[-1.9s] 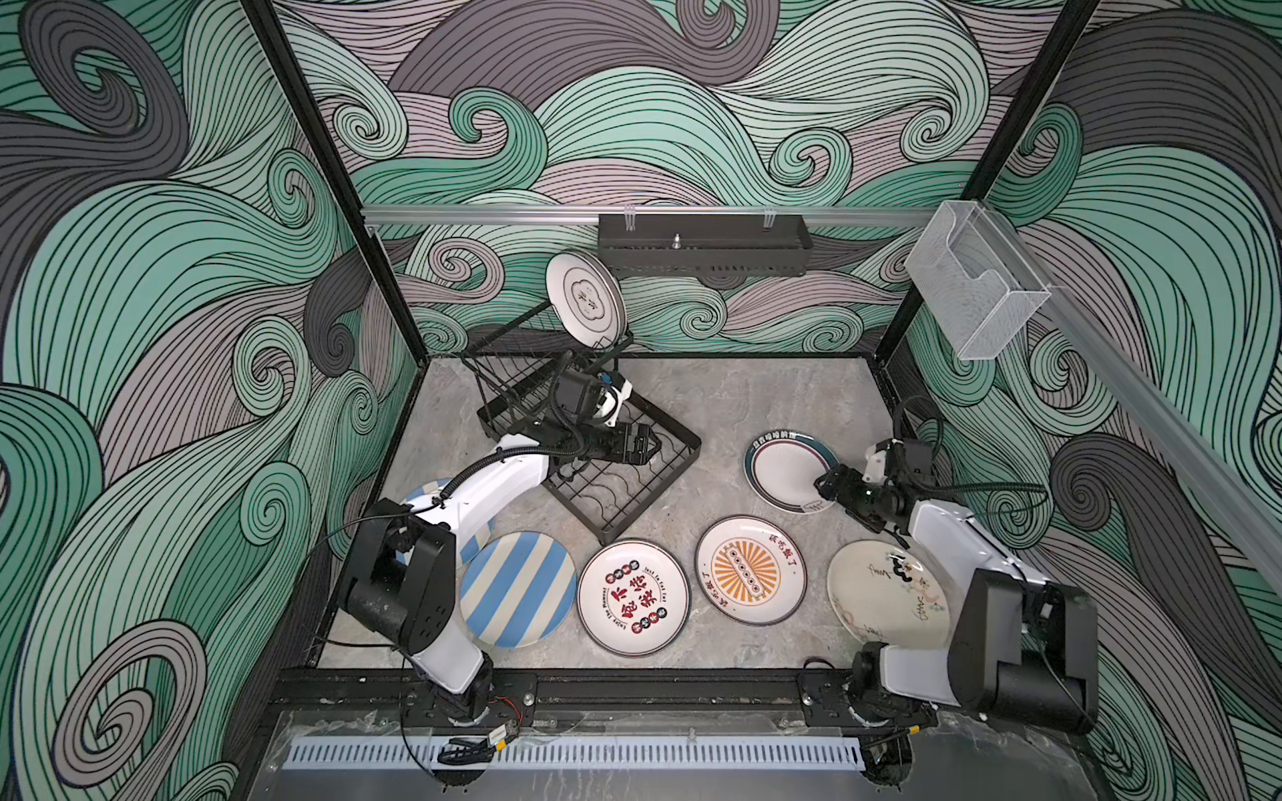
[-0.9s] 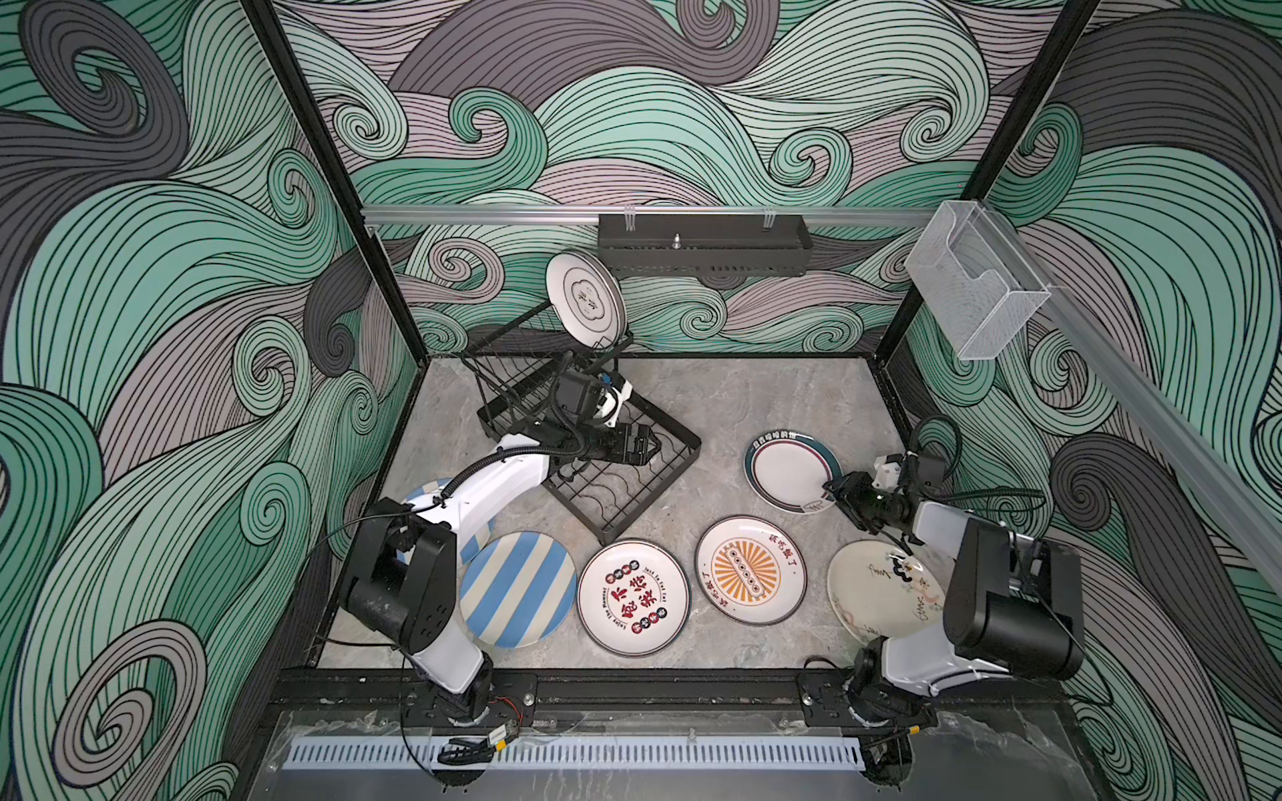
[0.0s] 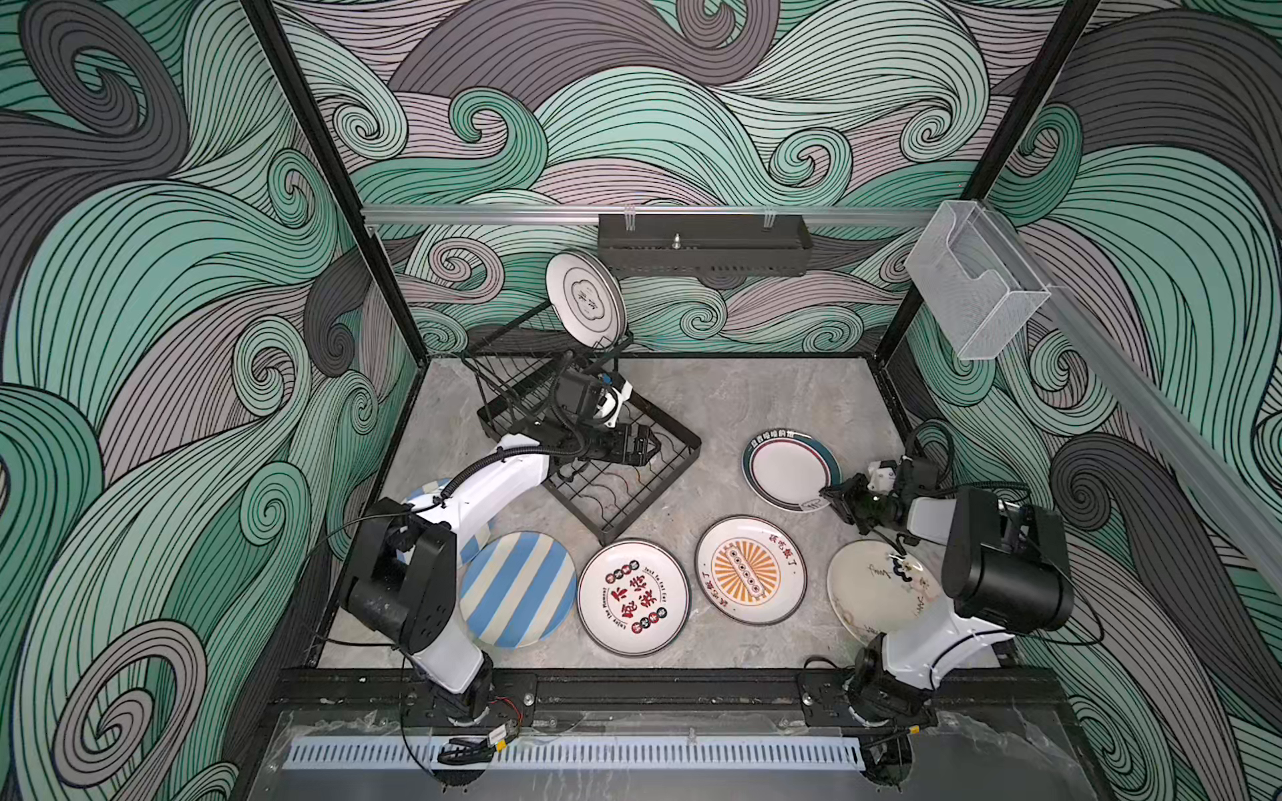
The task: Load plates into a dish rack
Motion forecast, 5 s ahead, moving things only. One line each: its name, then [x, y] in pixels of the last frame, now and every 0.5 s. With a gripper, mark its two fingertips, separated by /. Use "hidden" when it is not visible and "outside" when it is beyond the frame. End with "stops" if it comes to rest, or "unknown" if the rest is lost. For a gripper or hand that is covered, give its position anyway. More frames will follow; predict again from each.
green-rimmed white plate: [791, 469] [787, 465] [787, 419] [720, 376] [659, 354] [605, 318] [585, 306] [579, 294] [577, 295] [573, 300] [572, 305]
robot's left gripper: [620, 441]/[660, 447] [617, 440]/[658, 446] [579, 416]/[625, 421] [482, 424]/[530, 413] [491, 439]/[534, 426] [503, 441]/[543, 429] stops
robot's right gripper: [820, 491]/[823, 496] [821, 485]/[822, 486] [823, 435]/[824, 436] [766, 384]/[767, 385] [705, 354]/[707, 354] [651, 314]/[653, 314] [616, 301]/[618, 300] [620, 280]/[622, 279] [613, 294]/[615, 293] [606, 291]/[608, 290] [599, 301]/[602, 299]

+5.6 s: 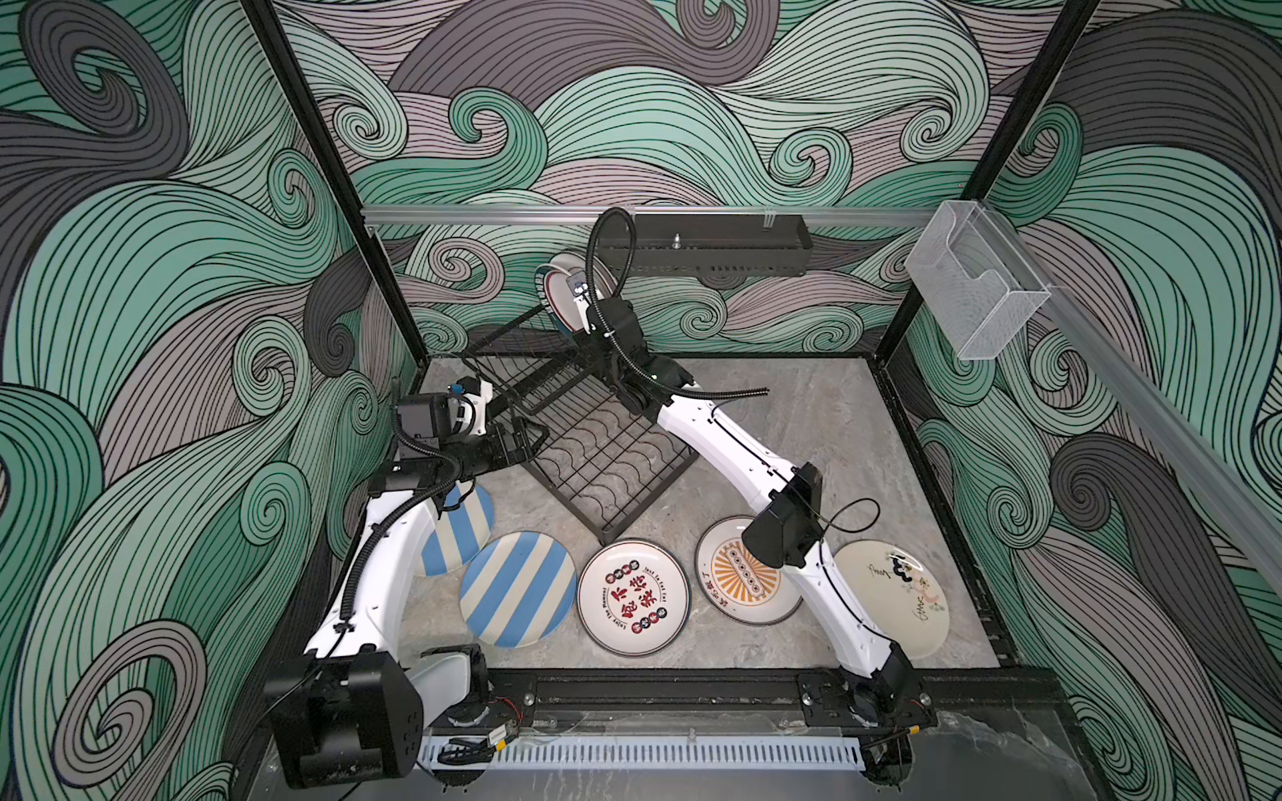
cream floral plate: [887, 597] [887, 597] [887, 597] [887, 597] [887, 597] [887, 597] [887, 597] [887, 597] [886, 596] [866, 582] [847, 535]
robot's left gripper: [510, 444]/[547, 431] [510, 444]/[547, 431] [510, 444]/[547, 431] [509, 444]/[547, 431] [508, 445]/[547, 433] [552, 447]/[597, 446] [616, 446]/[656, 453] [636, 453]/[673, 461] stops
robot's right gripper: [601, 304]/[603, 303] [598, 301]/[617, 293] [597, 305]/[622, 293] [612, 298]/[645, 282] [671, 338]/[707, 324] [779, 446]/[817, 445] [821, 509]/[858, 524] [824, 526]/[859, 548] [822, 534]/[854, 562] [813, 511]/[844, 539] [799, 472]/[827, 498]

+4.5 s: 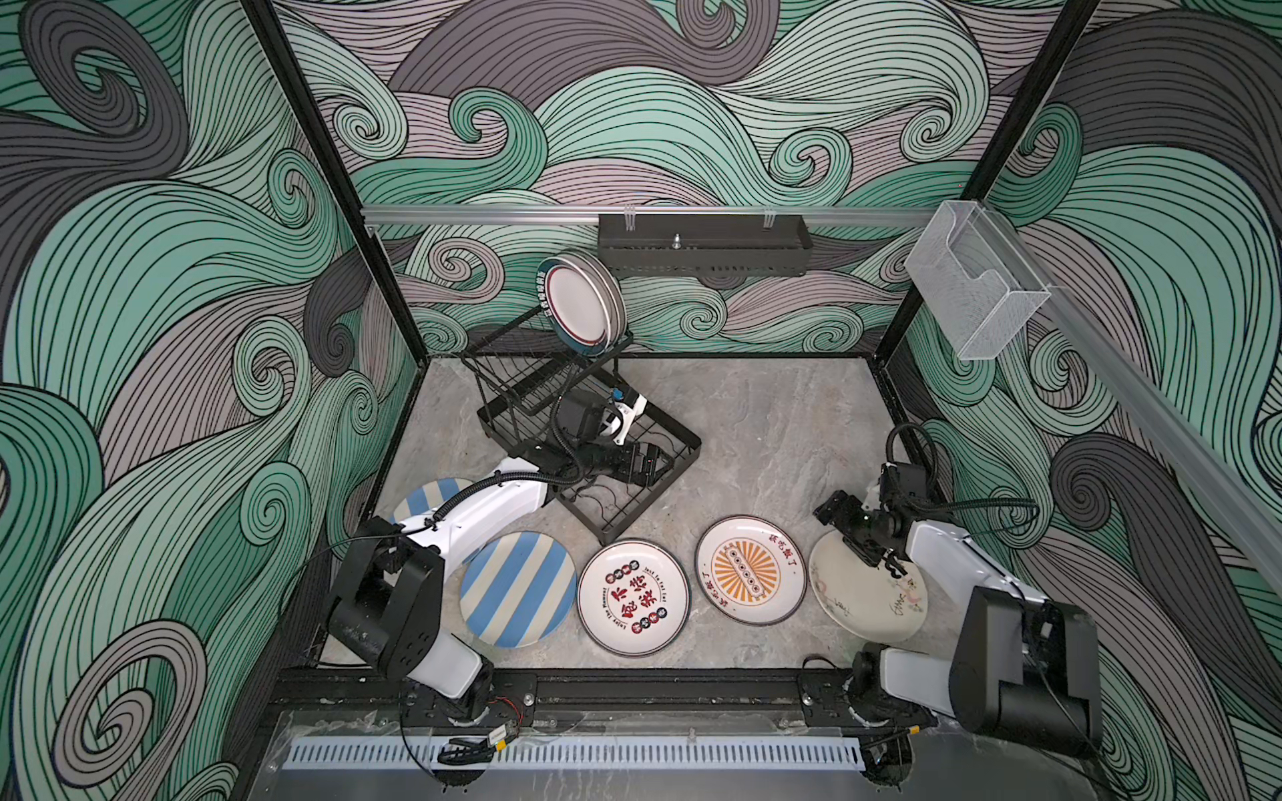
cream floral plate: [867, 585] [849, 539] [816, 492] [800, 478] [799, 477] [799, 477] [799, 477] [799, 477] [797, 476] [792, 475] [781, 461]
robot's left gripper: [636, 451]/[673, 463] [636, 448]/[674, 460] [636, 450]/[674, 460] [642, 443]/[680, 453] [669, 455]/[706, 468] [668, 455]/[705, 468] [666, 456]/[703, 469] [664, 449]/[702, 464] [658, 450]/[697, 464] [654, 452]/[693, 466] [617, 434]/[661, 446]
robot's right gripper: [814, 513]/[845, 541] [802, 474]/[830, 500] [745, 437]/[770, 455] [787, 442]/[817, 461] [834, 491]/[853, 516] [827, 492]/[837, 518] [828, 489]/[836, 512] [828, 489]/[832, 504] [829, 495]/[831, 503] [829, 499]/[829, 500] [819, 488]/[819, 490]

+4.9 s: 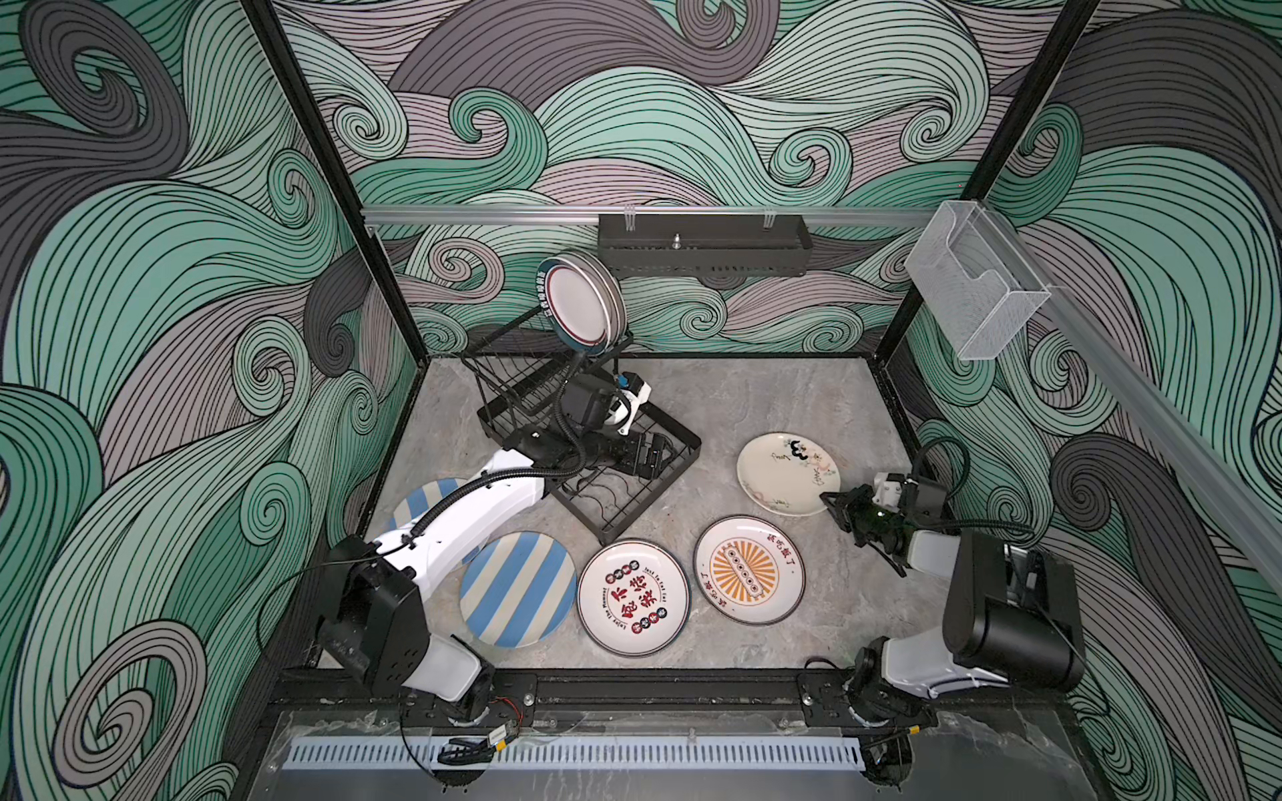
cream floral plate: [787, 475] [755, 409] [689, 384] [623, 359] [572, 331] [560, 308] [564, 302] [565, 300] [565, 302] [563, 308] [561, 313]
robot's left gripper: [632, 439]/[674, 453] [534, 417]/[582, 419] [510, 446]/[558, 441] [513, 454]/[558, 446] stops
robot's right gripper: [821, 495]/[821, 496] [799, 419]/[800, 420] [720, 356]/[722, 356] [652, 334]/[655, 333] [606, 309]/[608, 308] [592, 287]/[594, 286] [589, 281]/[591, 279] [589, 274]/[592, 272] [584, 277]/[586, 276] [582, 285]/[584, 283] [580, 292]/[582, 291]

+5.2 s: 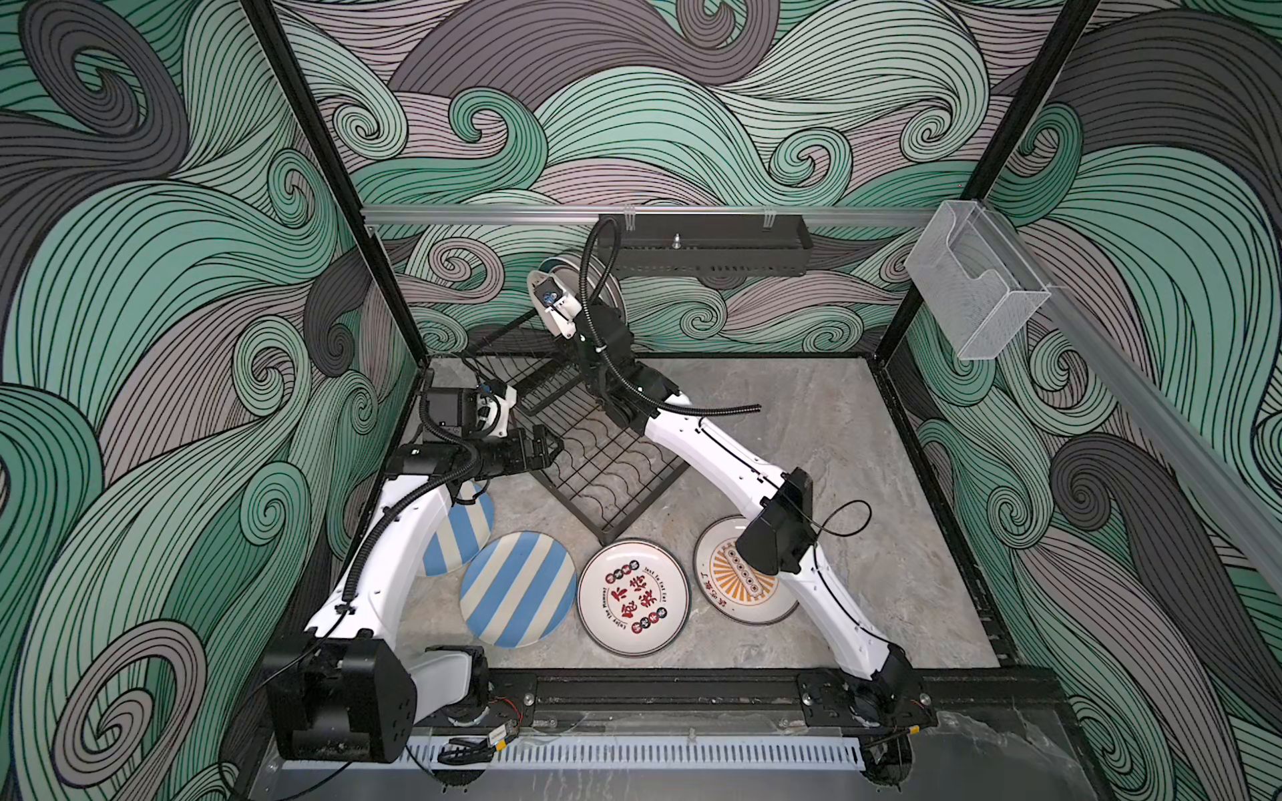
robot's left gripper: [520, 453]/[562, 444] [520, 453]/[561, 444] [517, 453]/[559, 443] [514, 451]/[556, 441] [511, 447]/[553, 437] [511, 442]/[553, 434] [518, 435]/[558, 428] [566, 455]/[608, 457] [620, 479]/[660, 488] [634, 490]/[674, 503] [637, 490]/[676, 503]
robot's right gripper: [578, 296]/[580, 295] [578, 296]/[580, 295] [571, 293]/[594, 280] [573, 278]/[607, 259] [611, 284]/[650, 263] [700, 373]/[737, 360] [740, 471]/[777, 468] [753, 510]/[796, 513] [780, 552]/[825, 565] [791, 568]/[821, 585] [782, 573]/[808, 591]

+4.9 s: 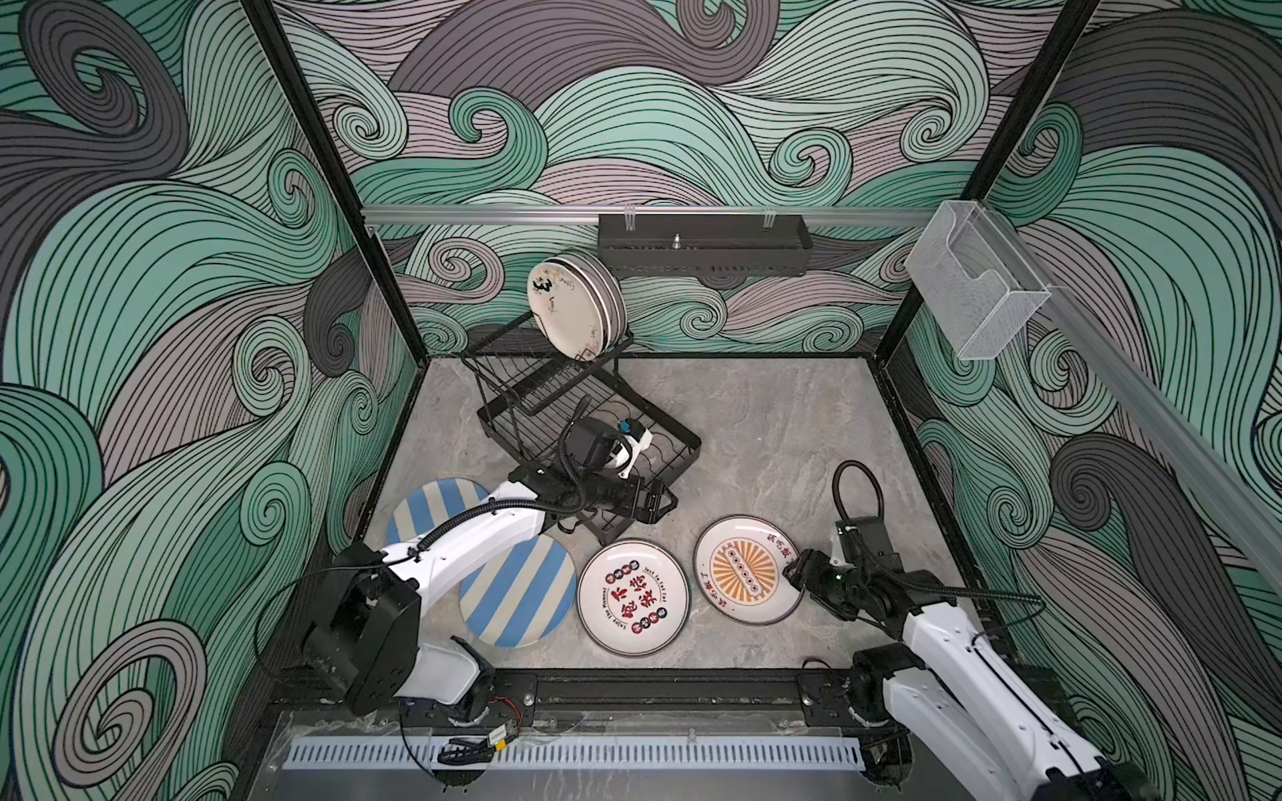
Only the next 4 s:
orange sunburst plate: [749, 569] [749, 569] [745, 559] [742, 547] [740, 529] [737, 502] [709, 471] [693, 465] [689, 461]
robot's left gripper: [637, 490]/[676, 503] [635, 492]/[675, 505] [635, 494]/[675, 506] [637, 493]/[677, 506] [645, 491]/[684, 504] [642, 476]/[683, 489] [629, 465]/[672, 476] [643, 465]/[684, 474] [642, 464]/[682, 473]
robot's right gripper: [784, 573]/[811, 591] [782, 574]/[799, 587] [788, 577]/[793, 582] [788, 561]/[790, 563] [786, 545]/[787, 546] [786, 509]/[787, 511] [754, 474]/[755, 475] [736, 467]/[737, 468] [730, 463]/[733, 465]

